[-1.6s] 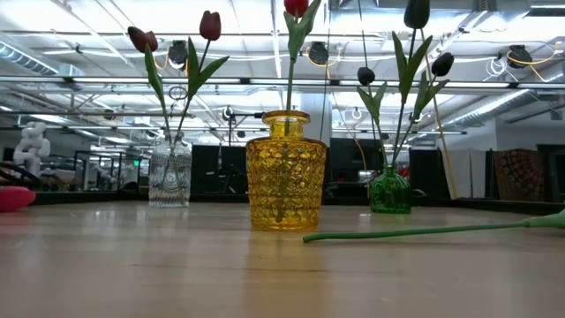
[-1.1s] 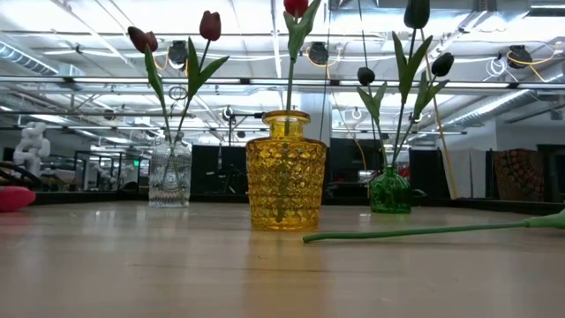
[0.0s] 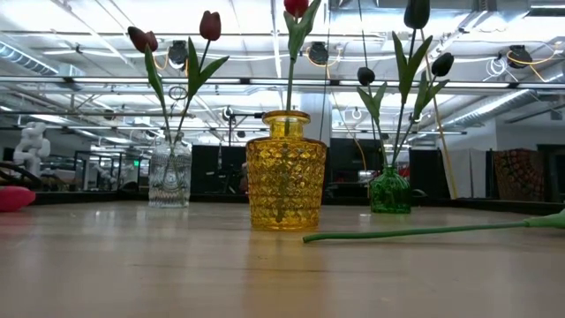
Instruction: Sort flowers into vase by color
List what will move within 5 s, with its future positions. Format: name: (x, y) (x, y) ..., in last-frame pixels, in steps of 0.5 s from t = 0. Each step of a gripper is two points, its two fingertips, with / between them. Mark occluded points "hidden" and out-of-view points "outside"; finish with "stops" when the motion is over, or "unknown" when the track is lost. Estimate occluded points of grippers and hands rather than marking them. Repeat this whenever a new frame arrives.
tulip with green stem and leaves: (237, 3) (237, 10) (237, 18) (253, 22) (265, 10) (293, 27) hidden hidden (294, 34) (295, 47) (300, 60)

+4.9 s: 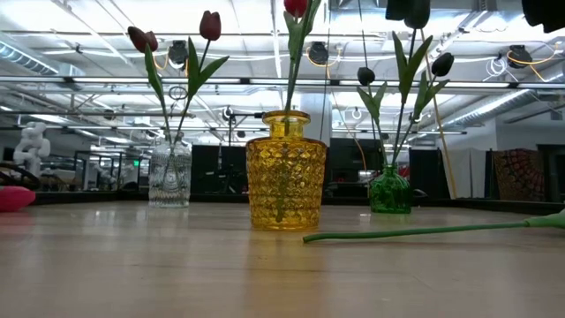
tulip with green stem and leaves: (298, 58) (305, 67) (313, 75) stops
dark red tulip: (477, 227) (477, 227) (477, 227) (477, 227) (477, 227) (476, 229) (471, 230) (451, 202) (428, 164) hidden hidden
robot's right gripper: outside outside outside (545, 15)/(514, 60) outside outside outside outside outside outside outside

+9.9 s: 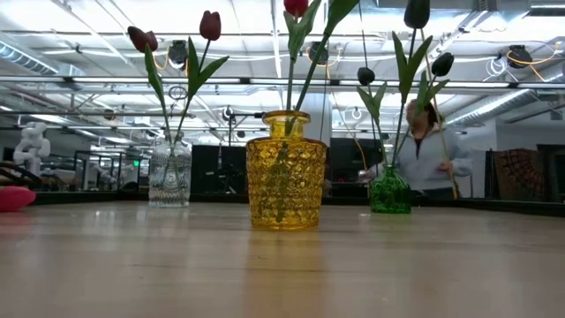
dark red tulip: hidden hidden hidden hidden hidden (177, 11) (166, 37) (171, 60) (173, 68) (175, 76) (178, 90)
robot's left gripper: outside outside outside outside outside outside outside (182, 35)/(183, 35) (184, 54)/(185, 54) (183, 59)/(187, 57) (180, 54)/(189, 46)

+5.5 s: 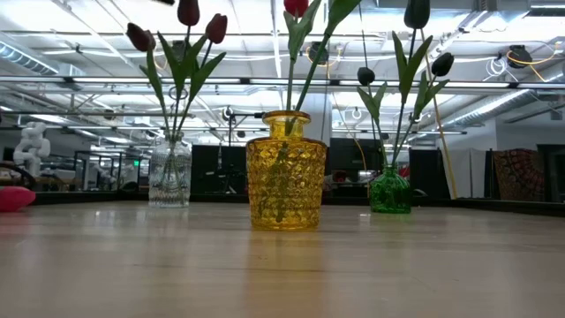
pink tulip: (14, 199) (14, 199) (14, 199) (14, 199) (14, 199) (16, 199) (47, 187) hidden hidden hidden hidden
robot's left gripper: (175, 6)/outside outside outside outside outside outside outside outside outside outside outside

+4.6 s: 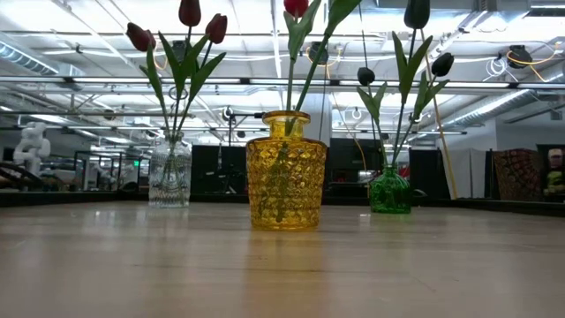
pink tulip: hidden hidden hidden (278, 41) (283, 52) (288, 62) (285, 72) (275, 76) (270, 76) stops
robot's left gripper: outside outside outside outside outside outside (283, 13)/(289, 8) (245, 25)/(262, 17) outside outside outside

